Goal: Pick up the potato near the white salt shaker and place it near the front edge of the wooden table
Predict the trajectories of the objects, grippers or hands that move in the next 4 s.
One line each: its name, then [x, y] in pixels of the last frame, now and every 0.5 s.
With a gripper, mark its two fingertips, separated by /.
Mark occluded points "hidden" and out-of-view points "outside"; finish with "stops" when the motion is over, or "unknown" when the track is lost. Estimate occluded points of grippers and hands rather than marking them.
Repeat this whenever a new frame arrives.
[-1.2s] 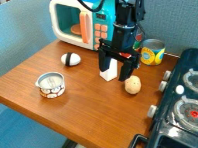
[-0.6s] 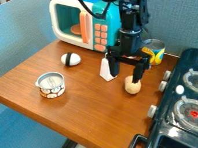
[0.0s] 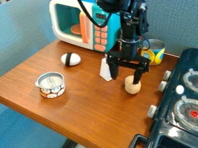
beige potato: [133, 85] [133, 85] [134, 85] [131, 86] [115, 96] [102, 116] [103, 117] [105, 117] [105, 117]
black robot gripper: [114, 79]/[135, 84] [120, 83]/[141, 88] [124, 88]/[144, 91] [123, 90]/[139, 94] [105, 98]/[121, 104] [93, 117]/[108, 125] [93, 118]/[110, 128] [100, 93]/[121, 102] [103, 57]/[124, 66]

